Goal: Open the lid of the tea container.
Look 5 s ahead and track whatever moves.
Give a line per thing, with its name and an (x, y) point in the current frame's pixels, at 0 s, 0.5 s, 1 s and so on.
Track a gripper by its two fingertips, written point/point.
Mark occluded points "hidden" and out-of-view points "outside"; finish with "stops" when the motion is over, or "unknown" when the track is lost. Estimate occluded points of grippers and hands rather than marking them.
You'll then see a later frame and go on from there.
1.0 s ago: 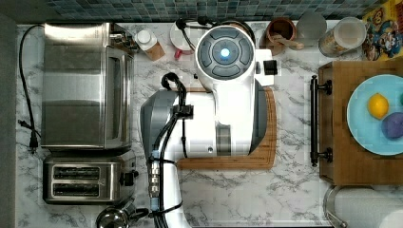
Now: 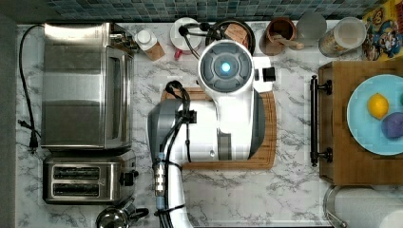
gripper: (231, 88)/(227, 84) (244, 115)/(239, 110) (267, 128)/(250, 109) (268, 127)/(248, 104) (264, 132)/(246, 111) (264, 140)/(248, 120) (260, 143)/(244, 122) (257, 138)/(241, 119) (257, 133)/(246, 117) (252, 128)/(245, 118) (250, 129)/(242, 120)

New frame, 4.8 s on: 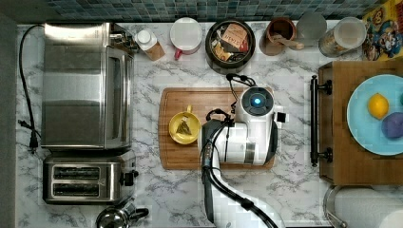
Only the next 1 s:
gripper: (253, 128)/(245, 118) (243, 131)/(235, 122) (237, 124)/(227, 115)

